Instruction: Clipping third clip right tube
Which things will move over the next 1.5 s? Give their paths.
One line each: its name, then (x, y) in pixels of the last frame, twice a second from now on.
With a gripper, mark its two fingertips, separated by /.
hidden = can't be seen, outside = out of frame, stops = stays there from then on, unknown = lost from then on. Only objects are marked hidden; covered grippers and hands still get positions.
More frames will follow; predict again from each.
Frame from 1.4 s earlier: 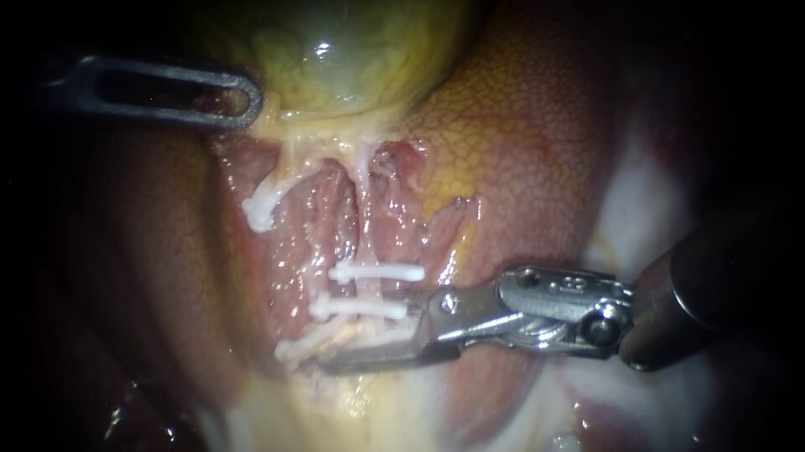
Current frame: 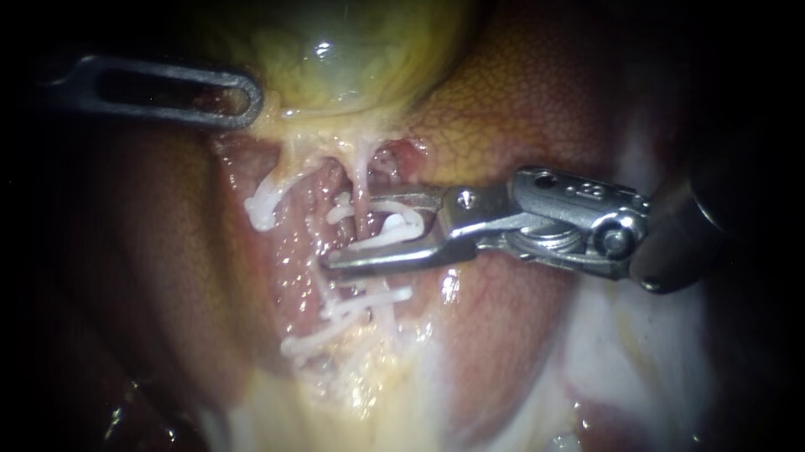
white surgical clip: (380, 227) (376, 213) (370, 209) (365, 202)
right gripper: (323, 265)/(342, 196) (320, 251)/(336, 181) (318, 252)/(320, 181) (315, 243)/(309, 176)

